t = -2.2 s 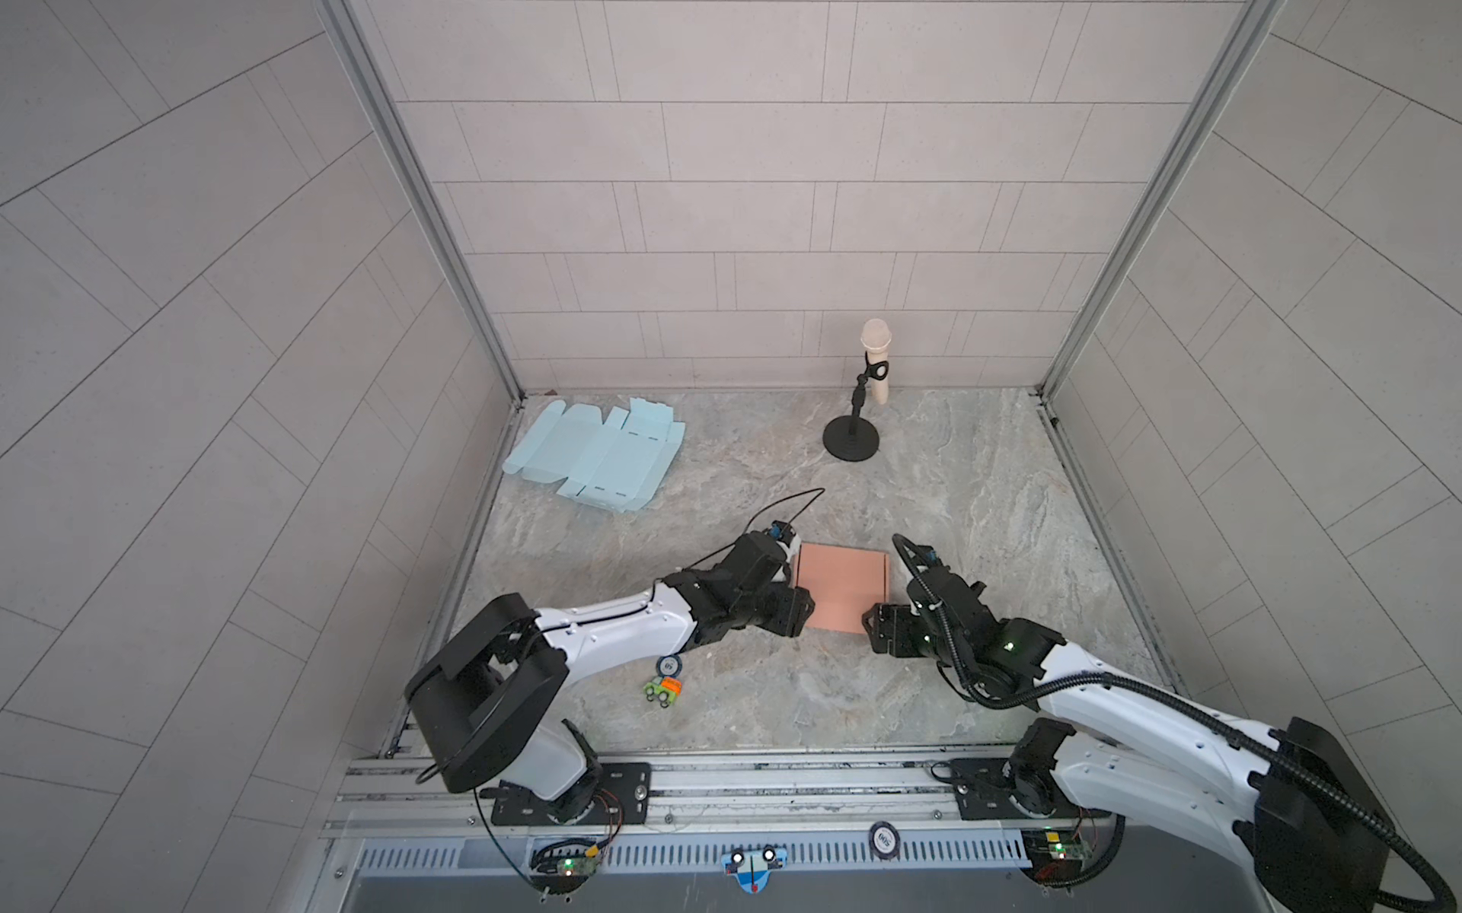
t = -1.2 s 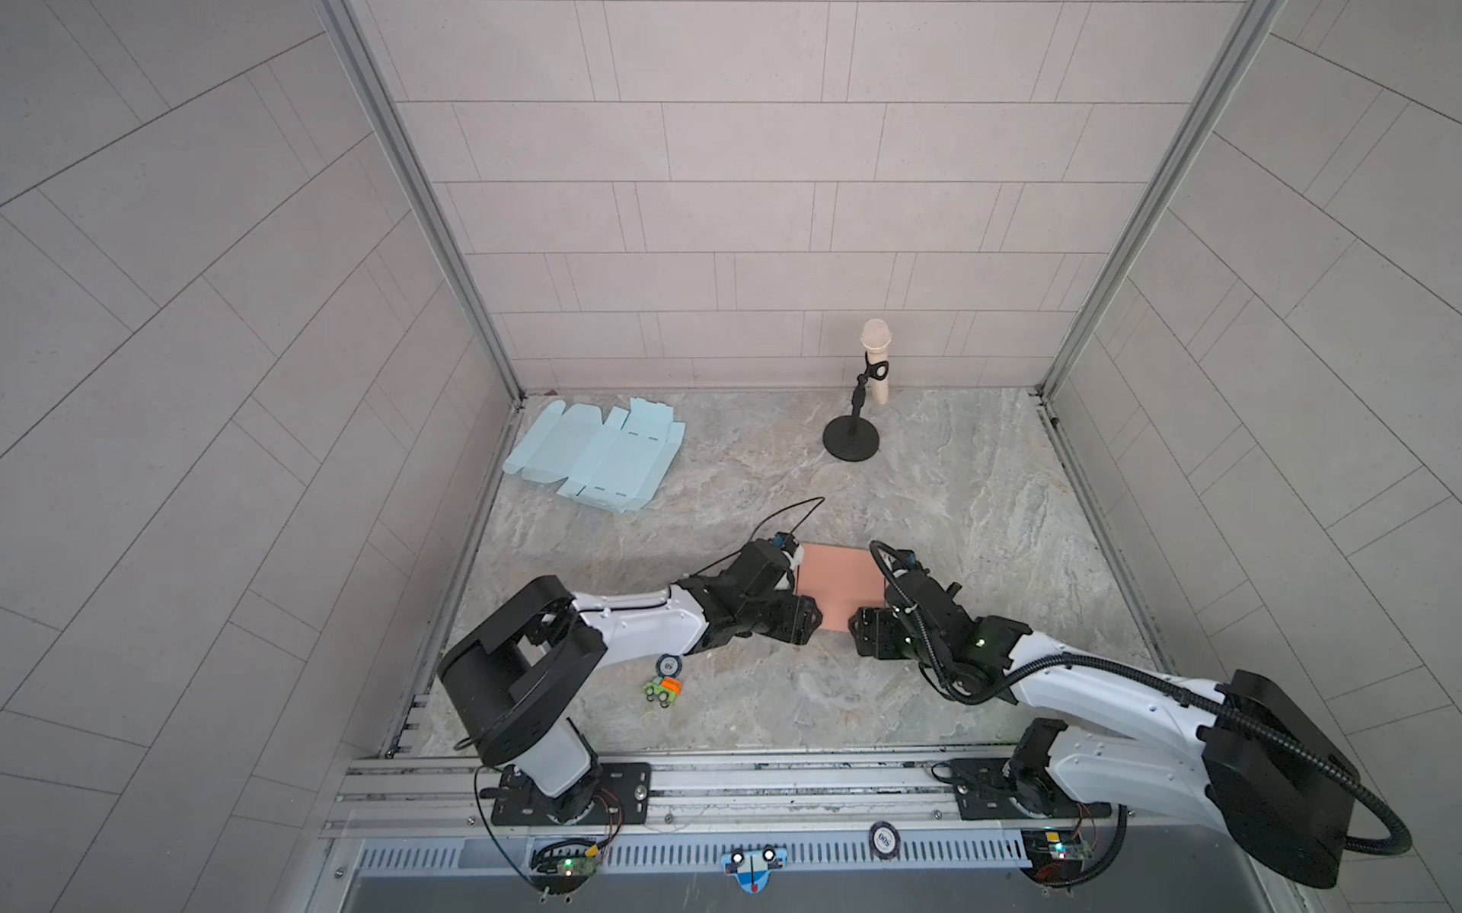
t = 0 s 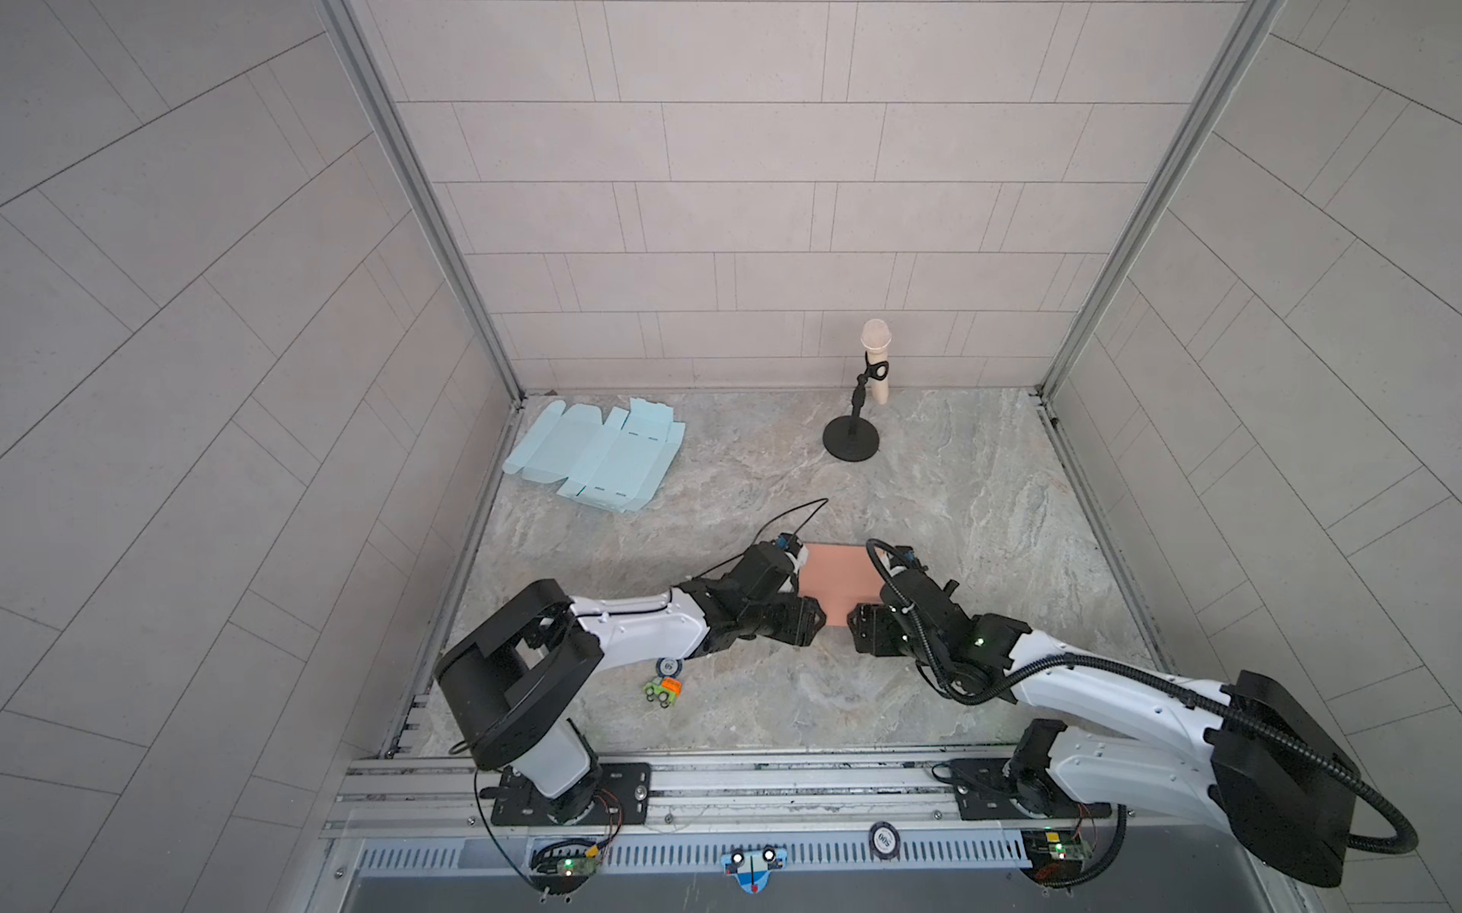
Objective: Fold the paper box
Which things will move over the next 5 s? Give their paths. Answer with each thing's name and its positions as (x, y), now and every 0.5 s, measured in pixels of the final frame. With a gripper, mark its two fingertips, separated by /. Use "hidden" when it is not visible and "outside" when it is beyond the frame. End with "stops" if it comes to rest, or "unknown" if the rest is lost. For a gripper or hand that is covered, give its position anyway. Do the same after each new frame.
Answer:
left gripper: (827, 614)/(816, 635) (826, 615)/(815, 635) (827, 617)/(815, 638) (829, 618)/(818, 638) (829, 616)/(818, 637) (827, 619)/(816, 639) (822, 621)/(811, 641) (821, 625)/(810, 644) (811, 609)/(800, 630) (824, 557)/(814, 579) (828, 540)/(817, 563)

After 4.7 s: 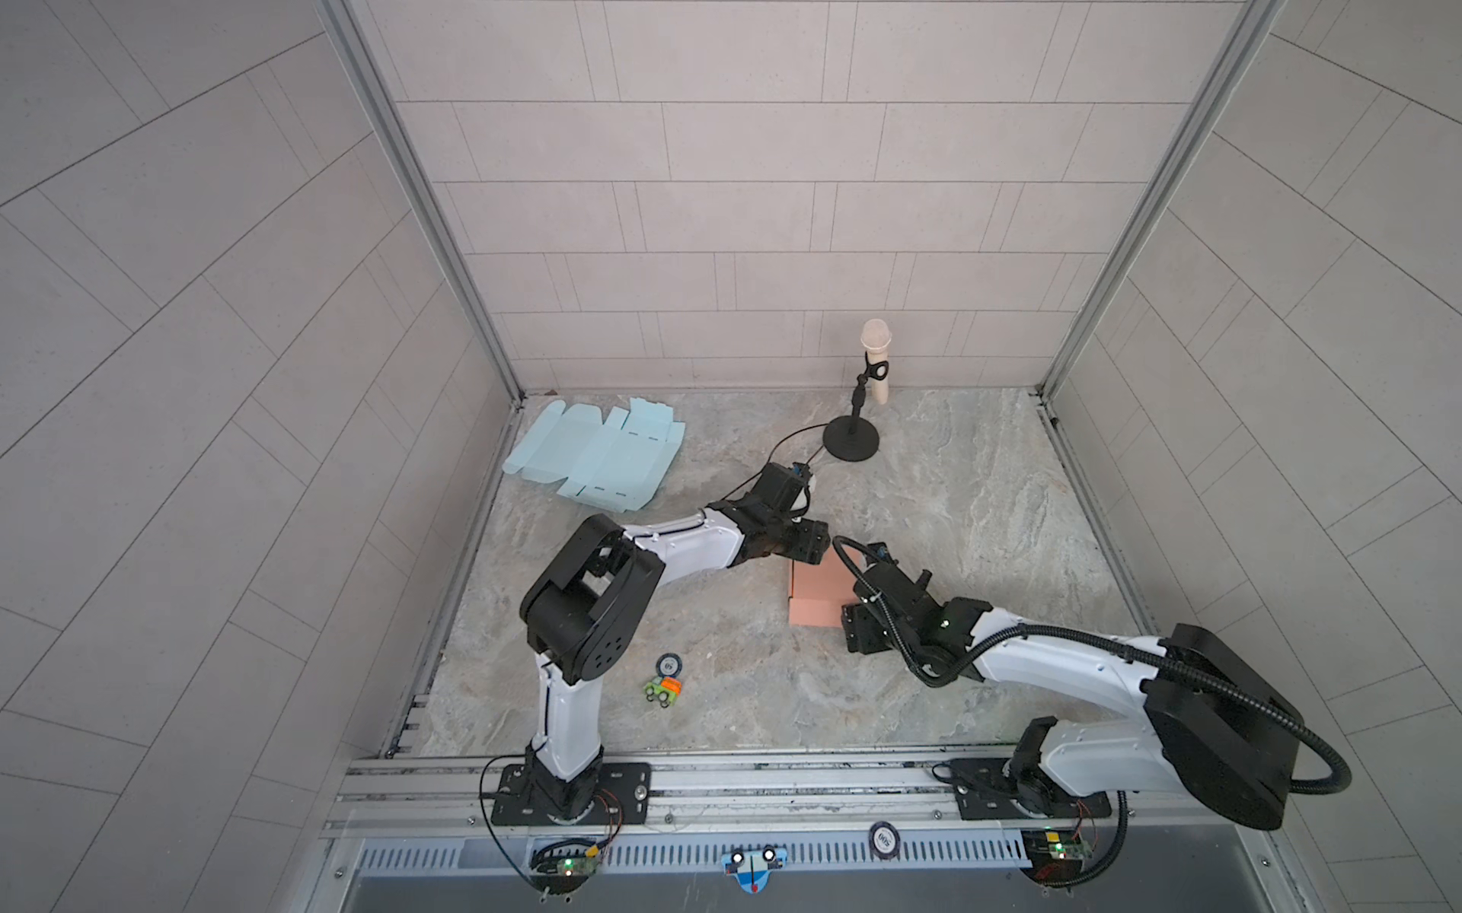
left gripper: (829, 536)/(820, 559) (827, 543)/(816, 566) (820, 564)/(811, 587) (822, 597)/(808, 620) (819, 606)/(805, 629) (812, 598)/(801, 617) (813, 582)/(805, 596) (820, 566)/(814, 578) (822, 557)/(818, 569) (816, 566)/(811, 575) (825, 596)/(820, 605)
right gripper: (841, 614)/(848, 646) (838, 612)/(845, 644) (843, 609)/(850, 641) (850, 604)/(857, 636) (851, 618)/(857, 648) (874, 608)/(877, 636) (880, 583)/(882, 610) (865, 558)/(867, 585) (859, 550)/(861, 577) (875, 577)/(880, 603) (861, 596)/(866, 625)

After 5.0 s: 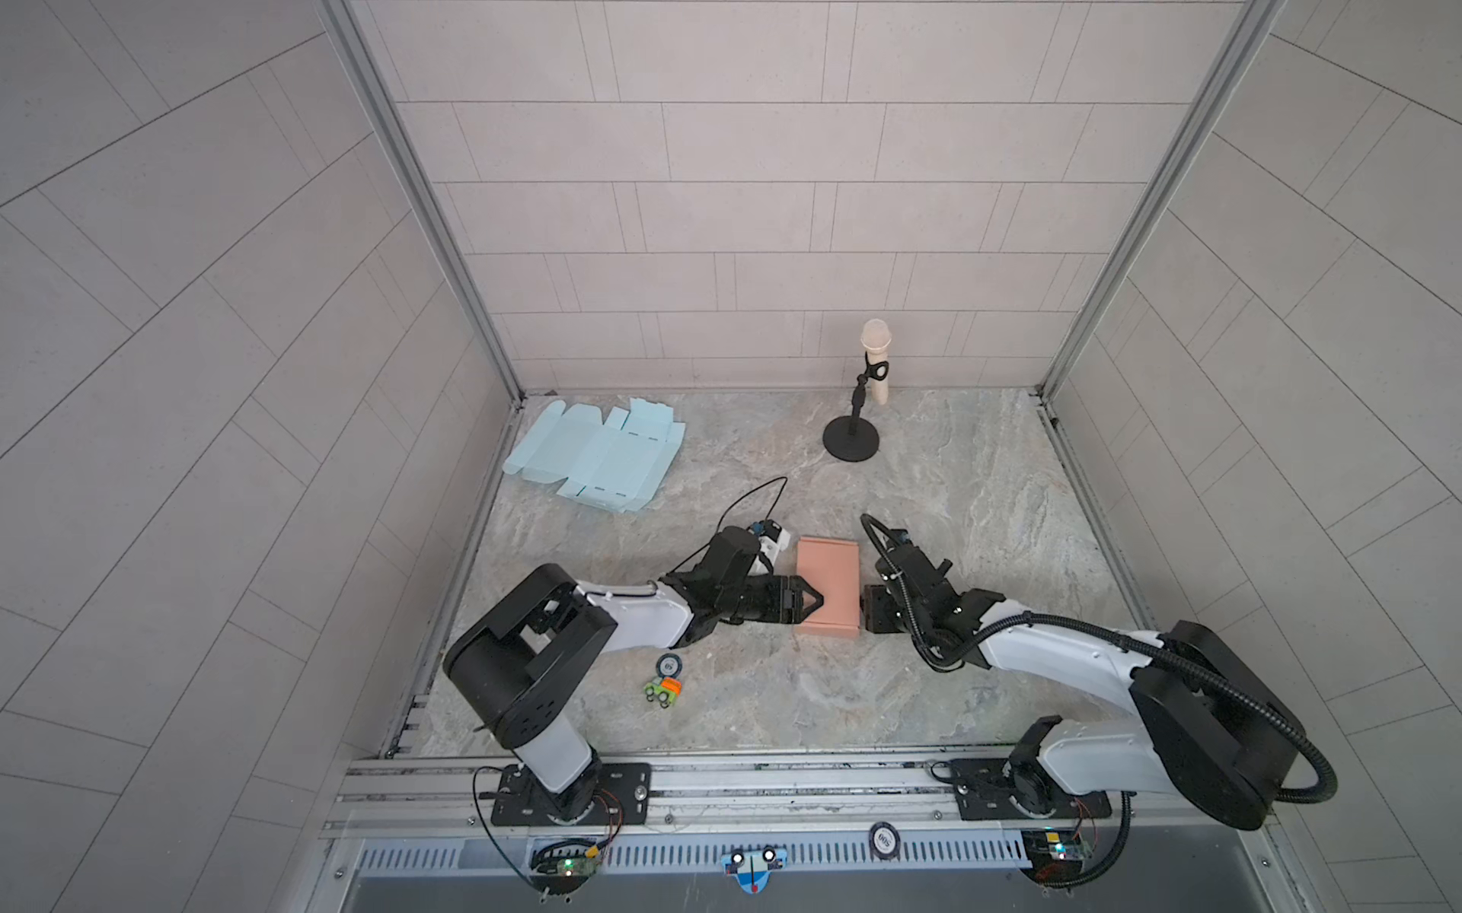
left gripper: (825, 596)/(820, 605) (825, 603)/(822, 609) (818, 612)/(816, 621) (825, 621)/(822, 630) (809, 609)/(806, 619) (798, 602)/(786, 622) (822, 635)/(811, 651) (822, 635)/(813, 648) (816, 619)/(806, 632) (814, 600)/(808, 609) (823, 589)/(818, 598)
right gripper: (861, 596)/(866, 625) (861, 605)/(866, 635) (873, 623)/(877, 653) (863, 630)/(866, 660) (850, 635)/(857, 664) (846, 589)/(856, 617) (818, 530)/(827, 555) (811, 541)/(820, 561) (829, 571)/(843, 591) (846, 580)/(862, 604) (854, 577)/(867, 601)

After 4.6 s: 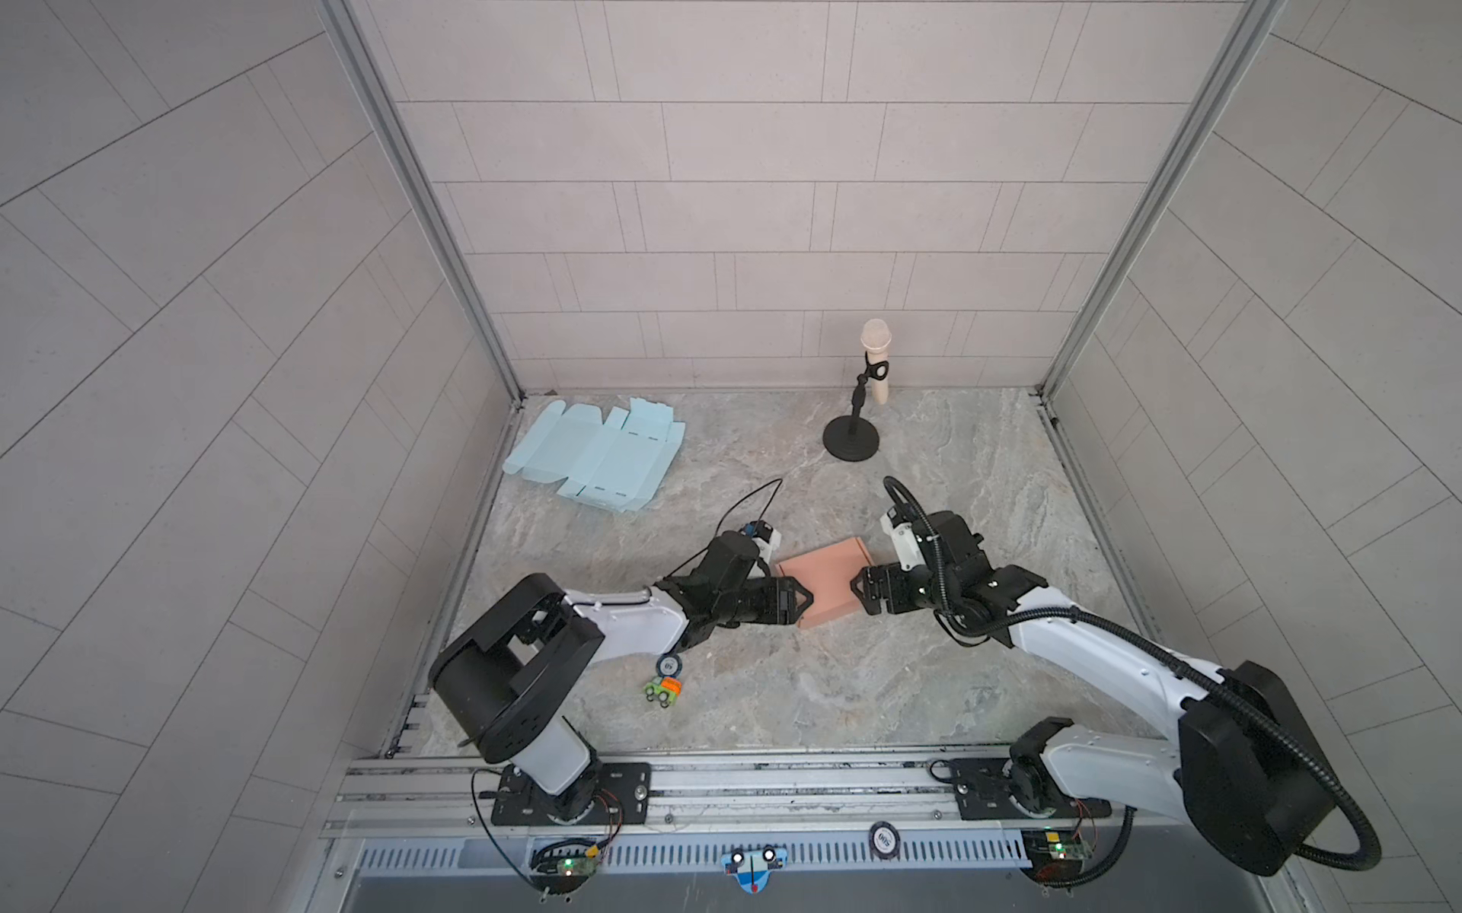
salmon pink paper box: (827, 582) (839, 577) (851, 572) (867, 564) (896, 545) (905, 508) (907, 491) stops
left gripper: (813, 596)/(809, 605) (826, 587)/(821, 596) (838, 578)/(833, 587) (853, 566)/(849, 575) (883, 543)/(878, 550) (889, 496)/(884, 507) (890, 479)/(885, 490) (891, 472)/(886, 484) (895, 474)/(890, 484) (896, 484)/(891, 494) (873, 476)/(869, 489)
right gripper: (850, 582)/(866, 607) (856, 576)/(867, 599) (861, 571)/(869, 591) (871, 562)/(876, 580) (899, 541)/(904, 557) (905, 505)/(905, 521) (907, 483)/(907, 498) (909, 466)/(909, 479) (907, 466)/(907, 481) (908, 462)/(908, 479) (915, 455)/(913, 475)

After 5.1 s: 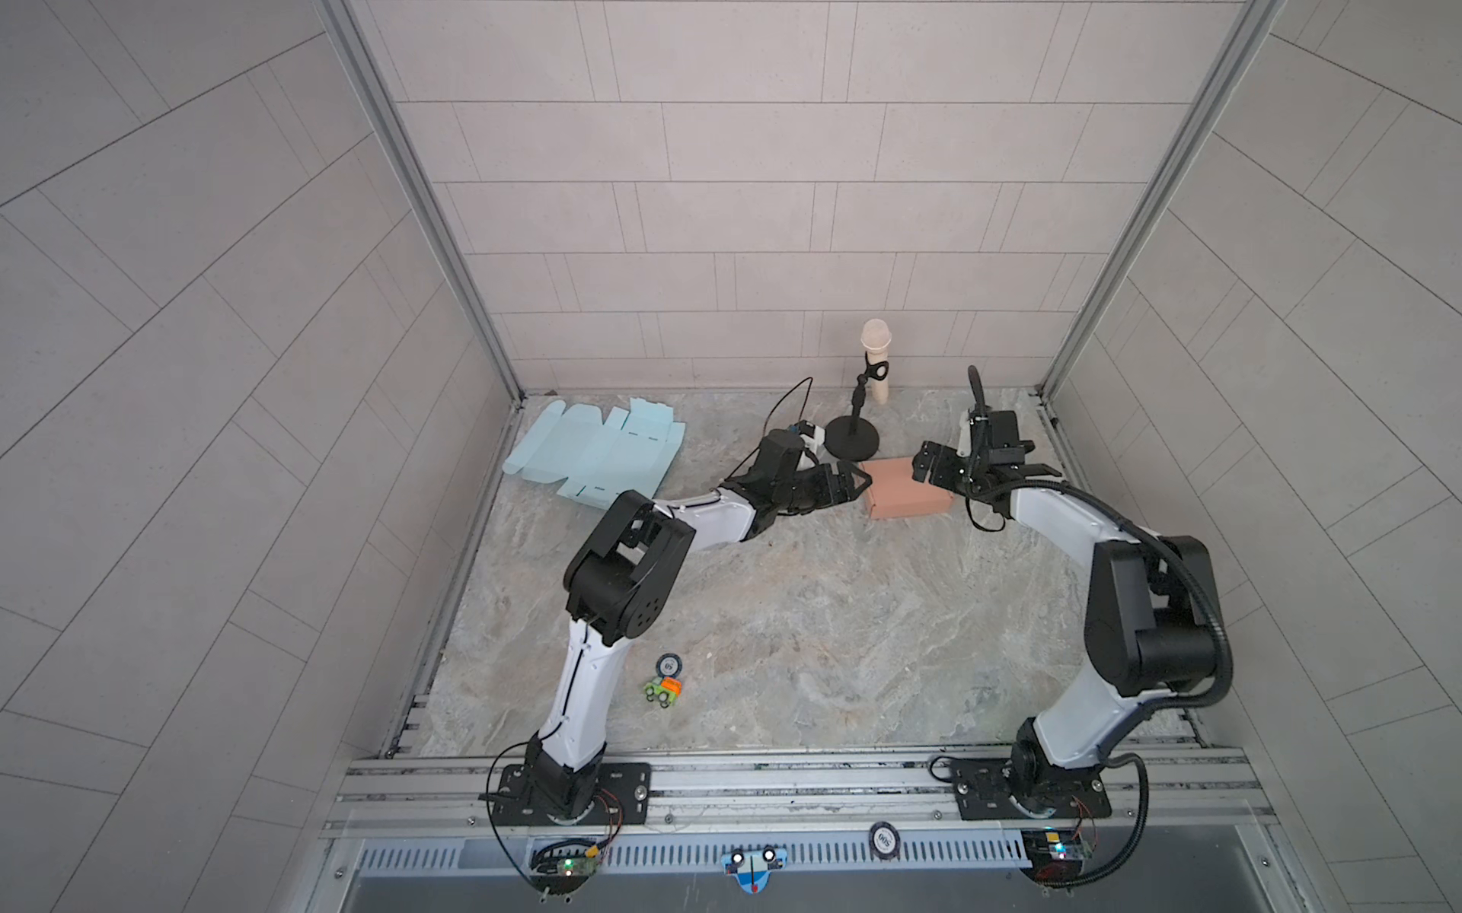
light blue flat box blank: (596, 452) (596, 452) (596, 452) (596, 452) (596, 452) (596, 452) (596, 452) (596, 452) (596, 452) (617, 454) (653, 467)
left gripper: (870, 475)/(866, 488) (746, 443)/(750, 465) (729, 450)/(734, 473) (719, 460)/(725, 484) (709, 470)/(716, 495) (697, 482)/(707, 508) (644, 482)/(661, 506) (609, 486)/(626, 506) (613, 501)/(624, 515) (622, 508)/(631, 521) (642, 523)/(651, 537)
right gripper: (916, 454)/(914, 475) (856, 516)/(865, 545) (832, 540)/(843, 573) (811, 562)/(824, 597) (790, 583)/(805, 622) (829, 574)/(844, 612) (828, 582)/(843, 619) (824, 583)/(838, 620) stops

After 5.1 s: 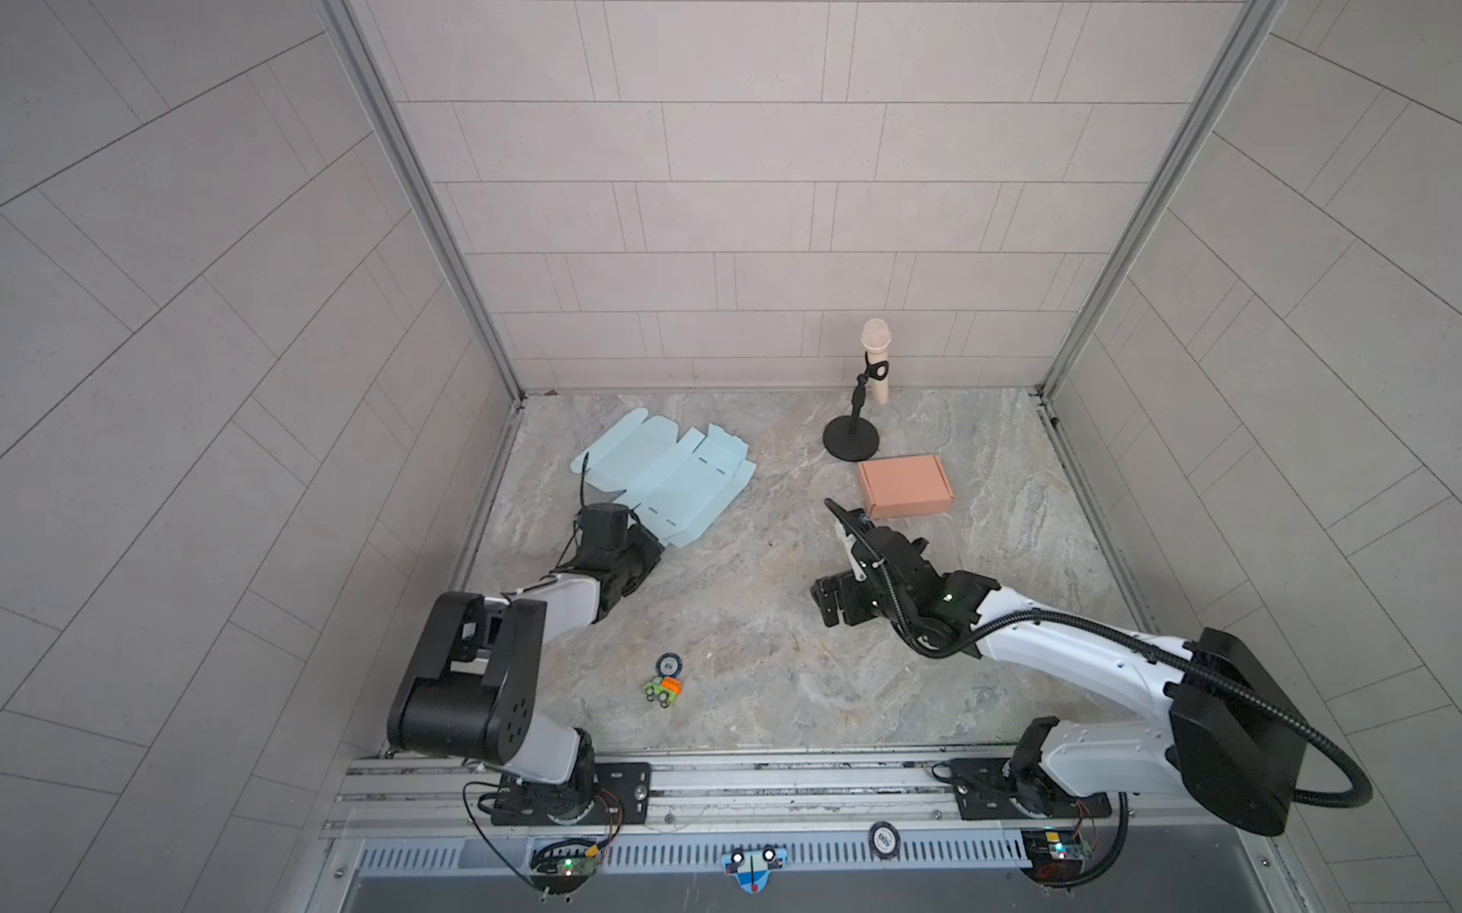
light blue flat box blank: (667, 475) (740, 518) (761, 527) (761, 527) (761, 527) (761, 529) (764, 537) (769, 550) (774, 563) stops
left gripper: (653, 534)/(662, 548) (720, 591)/(726, 605) (761, 630)/(763, 644) (802, 614)/(794, 640) (784, 565)/(778, 597) (754, 557)/(752, 589) (757, 571)/(755, 600) (771, 572)/(768, 596) stops
right gripper: (811, 587)/(827, 623) (804, 593)/(818, 628) (816, 600)/(827, 635) (832, 597)/(845, 633) (840, 597)/(852, 632) (839, 598)/(851, 634) (839, 594)/(850, 628) (841, 587)/(851, 616) (842, 580)/(852, 605) (837, 572)/(846, 592) (829, 564)/(838, 582)

